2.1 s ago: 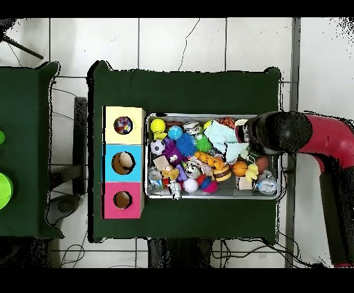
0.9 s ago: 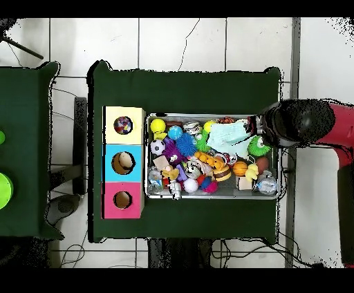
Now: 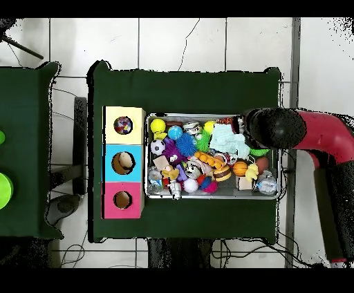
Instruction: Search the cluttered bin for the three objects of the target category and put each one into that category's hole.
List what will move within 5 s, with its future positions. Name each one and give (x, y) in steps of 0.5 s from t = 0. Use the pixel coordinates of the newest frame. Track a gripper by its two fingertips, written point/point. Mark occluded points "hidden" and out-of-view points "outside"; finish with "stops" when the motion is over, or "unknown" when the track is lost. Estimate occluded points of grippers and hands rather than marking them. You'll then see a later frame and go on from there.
crushed silver can: (193, 169) (193, 169) (193, 169) (193, 169) (193, 169) (193, 169) (193, 169) (193, 169) (194, 167) (197, 162) (198, 158)
gripper: (238, 120)/(250, 117) (198, 123)/(209, 118) (169, 124)/(179, 117) (177, 137)/(187, 131) (198, 146)/(209, 141) (203, 166)/(214, 162) (198, 175)/(208, 171) (191, 176)/(201, 172) (195, 170)/(204, 166) (200, 163)/(210, 159) (200, 161)/(208, 158)

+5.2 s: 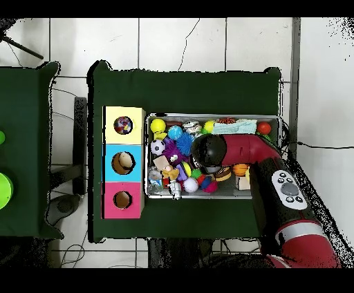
crushed silver can: (198, 156) (198, 156) (196, 155) (186, 154) (192, 165) stops
gripper: (202, 160)/(206, 159) (202, 160)/(206, 159) (199, 157)/(202, 156) (183, 147)/(183, 147) (160, 142)/(160, 142) (158, 140)/(158, 140) (175, 133)/(175, 133) (196, 129)/(196, 129) (198, 135)/(198, 135) (198, 147)/(198, 147) (205, 150)/(205, 150)

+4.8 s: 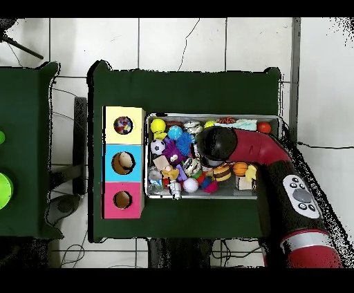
gripper: (202, 149)/(202, 149) (206, 154)/(206, 154) (205, 152)/(205, 152) (204, 151)/(204, 151) (195, 152)/(205, 150) (191, 155)/(201, 152) (190, 153)/(200, 150) (190, 148)/(190, 148) stops

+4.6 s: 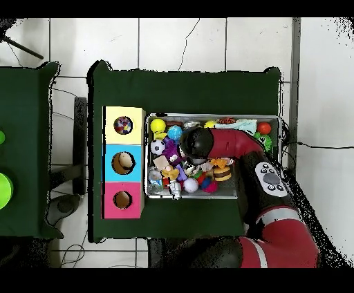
mint green cloth: (235, 138) (235, 138) (235, 138) (236, 138) (242, 138) (249, 137) (251, 137) stops
blue spiky ball with eyes: hidden hidden hidden (202, 142) (226, 140) (245, 139) (247, 149) (249, 156) (248, 156) hidden (248, 156)
gripper: (190, 149)/(190, 149) (191, 147)/(191, 147) (192, 146)/(192, 146) (204, 145)/(204, 145) (238, 139)/(238, 139) (264, 138)/(264, 138) (258, 137)/(269, 136) (244, 136)/(255, 134) (222, 148)/(232, 144) (203, 151)/(213, 147) (191, 156)/(201, 152)

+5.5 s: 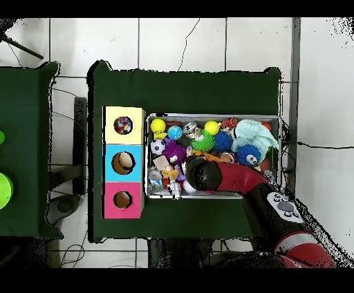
crushed silver can: (192, 166) (192, 166) (194, 166) (193, 165) hidden hidden (207, 159) (233, 165) (241, 178) (235, 187) (235, 186)
gripper: (186, 162)/(195, 158) (189, 159)/(197, 156) (192, 156)/(196, 154) (192, 155)/(196, 153) (185, 155)/(190, 153) (170, 150)/(175, 149) (204, 146)/(209, 146) (242, 153)/(246, 154) (249, 155)/(260, 156) (240, 150)/(251, 150) (222, 150)/(233, 149)

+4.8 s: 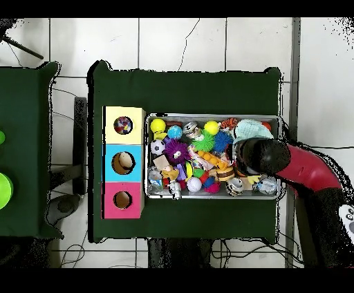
pale pink patterned cloth: (201, 158) (201, 158) (201, 158) (201, 158) (201, 158) hidden (195, 158) (192, 163) (189, 170) (177, 170) (162, 170)
gripper: (231, 150)/(242, 149) (214, 153)/(224, 152) (200, 156)/(210, 155) (193, 152)/(203, 151) (192, 144)/(199, 143) (193, 143)/(193, 143) (191, 145)/(191, 145) (186, 156)/(186, 156) (178, 153)/(178, 153) (167, 152)/(167, 152) (149, 154)/(149, 154)

